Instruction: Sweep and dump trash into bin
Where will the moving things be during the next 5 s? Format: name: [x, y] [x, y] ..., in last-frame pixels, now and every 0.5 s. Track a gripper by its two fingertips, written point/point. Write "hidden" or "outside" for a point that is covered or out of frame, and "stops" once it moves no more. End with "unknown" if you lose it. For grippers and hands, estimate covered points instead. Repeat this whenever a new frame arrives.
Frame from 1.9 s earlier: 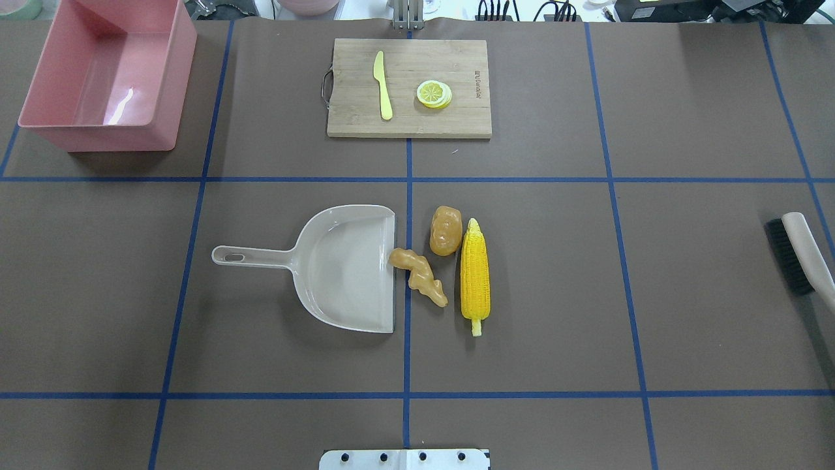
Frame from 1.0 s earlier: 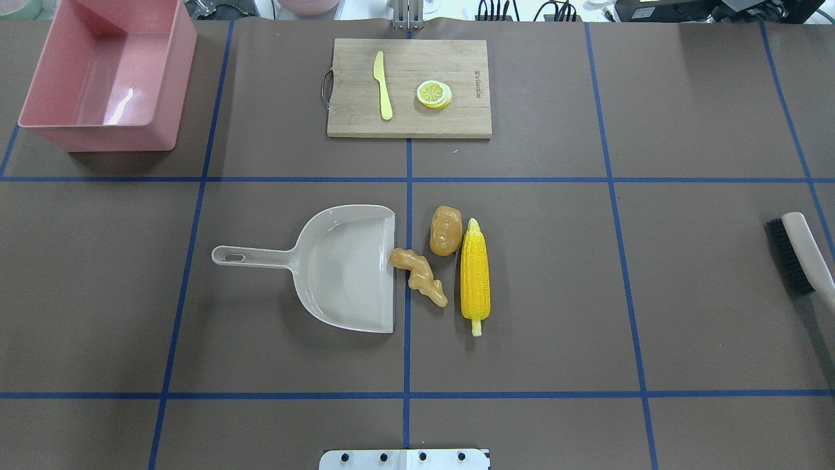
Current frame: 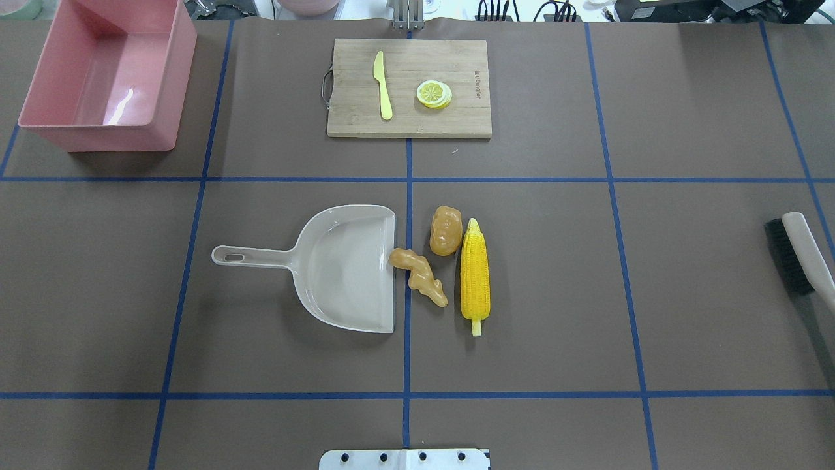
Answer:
robot's left gripper: outside outside outside/[28, 146] [108, 122]/[131, 161] [166, 125]/[182, 172] [207, 146]/[212, 197] [244, 186]/[243, 238] [263, 217]/[260, 269] [278, 240]/[276, 291] [271, 234]/[271, 284] [266, 226]/[269, 273]
robot's right gripper: outside outside outside outside outside outside outside outside [828, 319]/outside [810, 330]/outside [808, 341]/outside

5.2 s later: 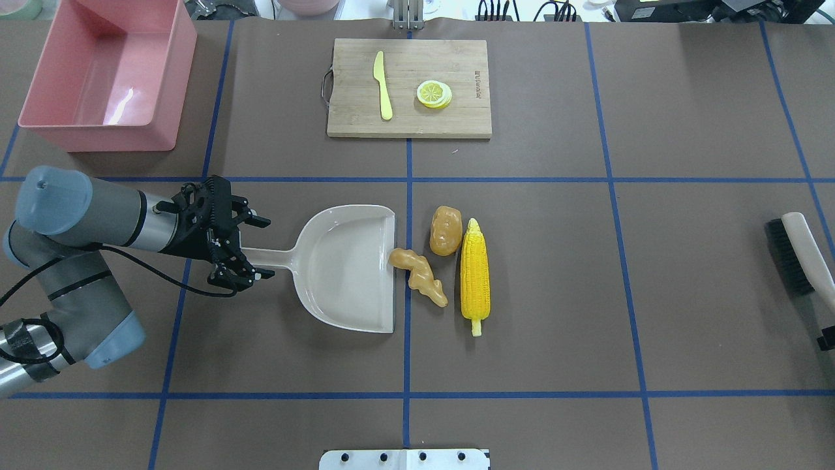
white brush with black bristles: [808, 264] [808, 264] [810, 263] [794, 257] [722, 235] [642, 231] [571, 240] [545, 260] [525, 270] [505, 277] [486, 281]
robot's left gripper: [269, 227]/[271, 274] [274, 232]/[275, 279] [285, 240]/[285, 287] [288, 246]/[287, 293] stops
robot's right gripper: [813, 345]/outside [822, 349]/outside outside [825, 348]/outside [749, 316]/[764, 313] [652, 305]/[668, 301] [589, 318]/[604, 315] [555, 340]/[572, 339] [526, 352]/[543, 351] [503, 360]/[520, 359] [484, 359]/[500, 358]

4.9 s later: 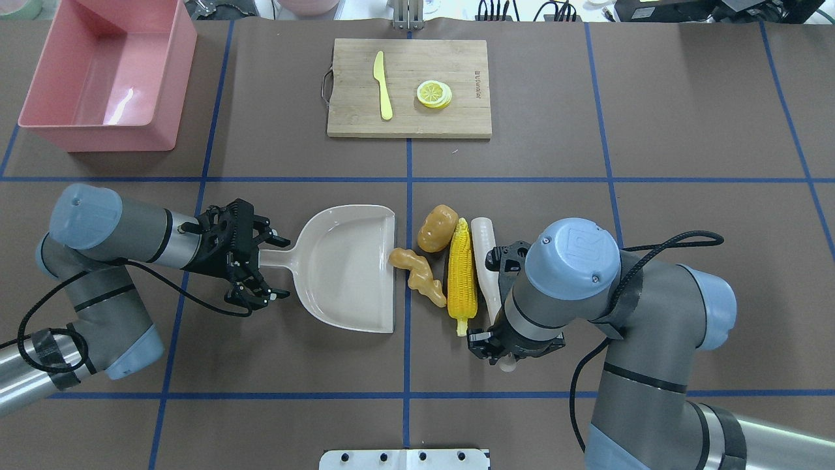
white brush with black bristles: [489, 282] [471, 277] [452, 272] [438, 266] [443, 259] [449, 253] [453, 251] [453, 266] [447, 284] [434, 297] [418, 294]
yellow corn cob: [462, 275] [444, 275] [427, 275] [416, 274] [411, 275] [406, 275] [402, 275] [402, 275] [402, 275] [400, 276] [391, 276]
brown potato: [437, 228] [423, 224] [409, 219] [397, 218] [389, 220] [382, 222] [376, 223] [376, 223] [376, 223] [371, 223] [357, 225]
tan ginger root: [420, 275] [409, 277] [399, 279] [391, 280] [384, 282] [377, 284] [372, 286] [372, 286] [372, 286] [370, 286] [363, 287]
robot's right gripper: [488, 360]/[504, 359] [467, 355]/[484, 354] [449, 350]/[465, 349] [435, 347]/[452, 345] [422, 344]/[439, 343] [428, 341]/[445, 339] [471, 329]/[488, 326] [481, 327]/[498, 323] [464, 374]/[481, 370] [449, 378]/[466, 374] [429, 374]/[446, 370]

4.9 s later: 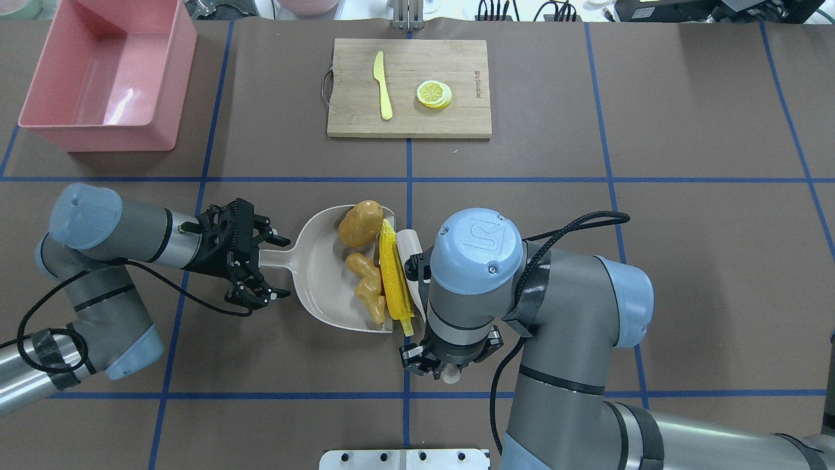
beige dustpan: [331, 266] [331, 266] [331, 266] [331, 266] [331, 266] [331, 266] [333, 265] [334, 264] [337, 261] [338, 241] [325, 187]
white brush with black bristles: [421, 295] [405, 288] [394, 280] [404, 268] [438, 254] [503, 230] [590, 222] [678, 218] [753, 218] [772, 231] [786, 236]
yellow corn cob: [394, 277] [377, 275] [371, 273] [368, 272] [369, 272] [369, 272] [370, 268] [371, 264] [372, 260] [368, 241] [353, 184]
brown potato: [360, 223] [341, 231] [332, 233] [330, 234] [330, 234] [330, 234] [329, 234] [327, 236] [327, 235] [326, 216] [307, 168]
tan ginger root: [367, 286] [349, 290] [343, 291] [342, 291] [342, 291] [342, 291] [343, 290] [345, 289] [345, 288] [341, 272] [330, 219]
robot's left gripper: [288, 247]/[287, 294] [288, 247]/[286, 294] [288, 246]/[287, 293] [288, 246]/[287, 293] [288, 246]/[287, 293] [288, 246]/[287, 293] [287, 247]/[286, 293] [291, 260]/[291, 282] [294, 263]/[294, 279] [297, 249]/[297, 266] [281, 200]/[285, 216]
robot's right gripper: [432, 375]/[449, 371] [413, 367]/[430, 363] [401, 357]/[418, 353] [401, 340]/[419, 338] [436, 325]/[453, 323] [509, 307]/[526, 306] [609, 290]/[626, 289] [723, 285]/[741, 284] [781, 294]/[798, 293] [799, 307]/[816, 305] [813, 315]/[830, 313]

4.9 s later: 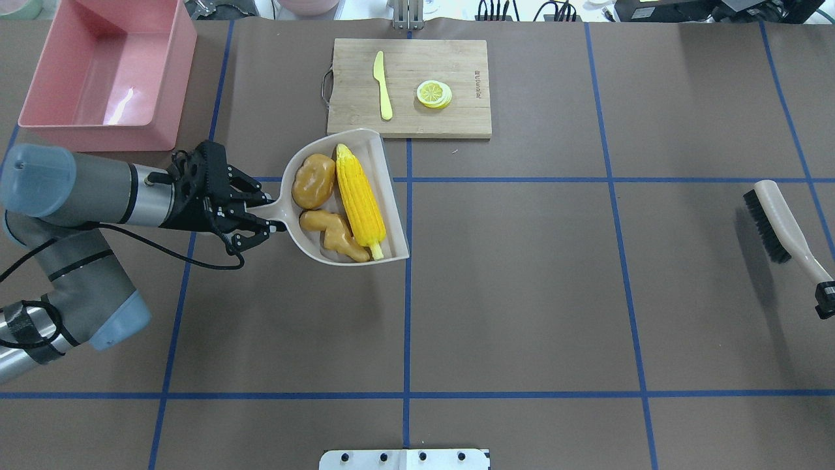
beige dustpan: [331, 201] [287, 122] [203, 61] [143, 27] [120, 35] [97, 43] [92, 45] [104, 42] [116, 38] [131, 40] [149, 46]
white brush with black bristles: [785, 236] [787, 236] [786, 239] [784, 244] [782, 249] [780, 255] stops
yellow corn cob: [360, 200] [314, 112] [220, 43] [153, 13] [127, 44] [101, 74] [90, 88] [92, 86] stops
brown potato: [314, 180] [265, 114] [181, 59] [126, 35] [117, 56] [107, 78] [105, 90] [110, 92] [115, 94] stops
tan ginger root: [335, 234] [299, 151] [213, 70] [157, 29] [147, 49] [136, 69] [133, 75] [137, 68] [141, 61] stops
robot's left gripper: [286, 210]/[288, 227] [250, 145]/[258, 158] [175, 74]/[188, 80] [120, 65]/[132, 60] [101, 80]/[108, 67] [89, 79]/[93, 59] [86, 74]/[88, 54] [89, 75]/[94, 57] [90, 74]/[99, 69] [82, 63]/[93, 73] [104, 62]/[113, 81]
robot's right gripper: [812, 314]/[829, 313] [815, 315]/[832, 314] [809, 318]/[826, 317] [806, 324]/[822, 322] [803, 327]/[819, 326] [799, 328]/[816, 326] [789, 329]/outside [797, 327]/outside [833, 310]/outside outside outside

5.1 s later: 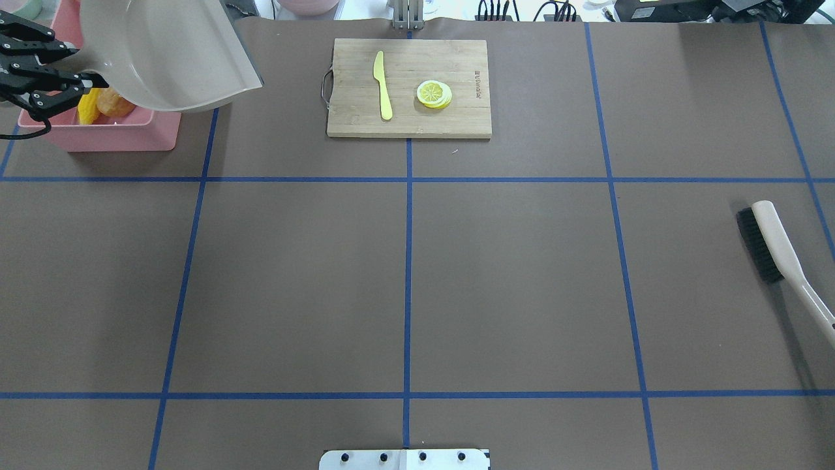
beige dustpan: [151, 47] [226, 135] [283, 207] [294, 233] [304, 259] [314, 272] [322, 266] stops
robot's left gripper: [106, 61]/[115, 81] [171, 118]/[176, 139] [250, 227]/[250, 245] [282, 274]/[280, 292] [276, 273]/[273, 291] [270, 263]/[268, 280] [282, 256]/[279, 273] [283, 256]/[281, 273] [284, 256]/[281, 273] [284, 257]/[281, 273] [283, 249]/[279, 280]

